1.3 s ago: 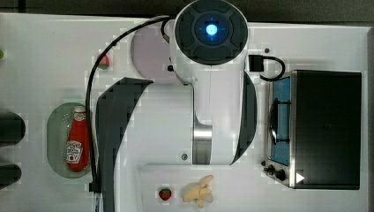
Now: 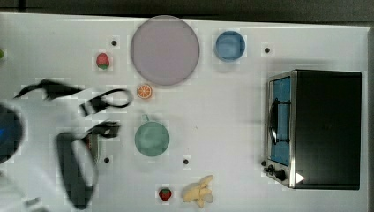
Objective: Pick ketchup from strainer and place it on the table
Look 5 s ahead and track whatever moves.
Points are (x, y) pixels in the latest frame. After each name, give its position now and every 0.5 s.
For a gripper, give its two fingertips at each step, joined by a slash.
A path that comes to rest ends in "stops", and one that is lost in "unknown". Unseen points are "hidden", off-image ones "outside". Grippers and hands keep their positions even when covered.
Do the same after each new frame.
red ketchup bottle: (78, 141) (78, 141) (78, 141) (78, 141) (78, 141) (79, 140) (64, 127) (52, 106) (138, 72) hidden hidden
gripper: (107, 127)/(73, 118) (56, 145)/(22, 145) (72, 144)/(42, 145) (86, 148)/(59, 147) (89, 152)/(68, 151) (87, 152)/(70, 151) (58, 148)/(37, 143) (46, 123)/(22, 115) (122, 92)/(101, 80) (199, 86)/(181, 74) (211, 108)/(195, 98)

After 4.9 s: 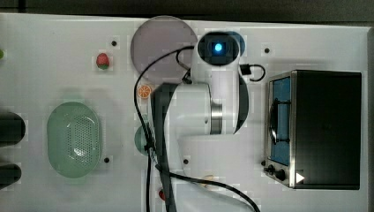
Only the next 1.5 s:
gripper: (214, 104)/(197, 93) (202, 118)/(186, 110) (203, 126)/(180, 117) (220, 99)/(192, 84)

